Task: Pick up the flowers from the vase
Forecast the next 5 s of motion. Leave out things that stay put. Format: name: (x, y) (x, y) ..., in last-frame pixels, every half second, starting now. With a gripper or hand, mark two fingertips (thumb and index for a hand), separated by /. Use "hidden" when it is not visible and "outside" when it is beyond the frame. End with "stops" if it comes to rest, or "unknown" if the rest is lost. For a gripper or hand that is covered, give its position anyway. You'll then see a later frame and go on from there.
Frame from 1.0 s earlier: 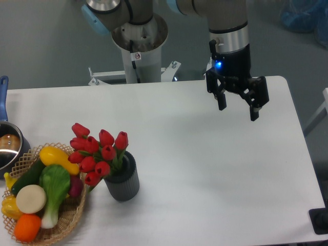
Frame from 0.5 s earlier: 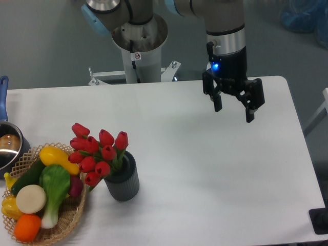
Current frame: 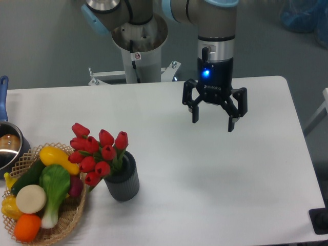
red tulip bouquet: (100, 156) (100, 156) (100, 156) (100, 156) (98, 155) (106, 159) (114, 163) (118, 165) stops
dark ribbed vase: (121, 176) (121, 176) (121, 176) (121, 176) (120, 174) (126, 177) (133, 179) (136, 181) stops
human hand: outside outside outside (119, 212)/(153, 189) (103, 184)/(137, 166) outside outside outside outside outside outside
gripper: (228, 129)/(195, 122) (218, 134)/(183, 128) (198, 148)/(166, 138) (176, 152)/(146, 138) (166, 145)/(139, 129) (172, 133)/(146, 117) (175, 129)/(148, 115) (162, 141)/(135, 122) (156, 161)/(131, 139) (150, 168)/(128, 145) (142, 174)/(121, 150)

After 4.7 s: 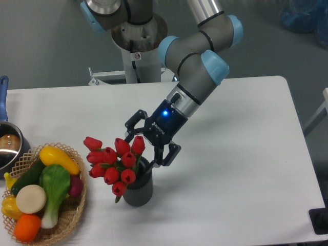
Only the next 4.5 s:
red tulip bouquet: (118, 165) (117, 165) (117, 164) (117, 163) (119, 159) (117, 147) (109, 130) (104, 116) (126, 108) (176, 107)
gripper: (146, 170)/(125, 147) (140, 175)/(120, 151) (133, 174)/(120, 158) (129, 170)/(123, 163) (132, 168)/(126, 161) (131, 158)/(124, 151) (121, 141)/(113, 134) (116, 131)/(107, 123) (129, 119)/(118, 112) (192, 117)/(180, 111)

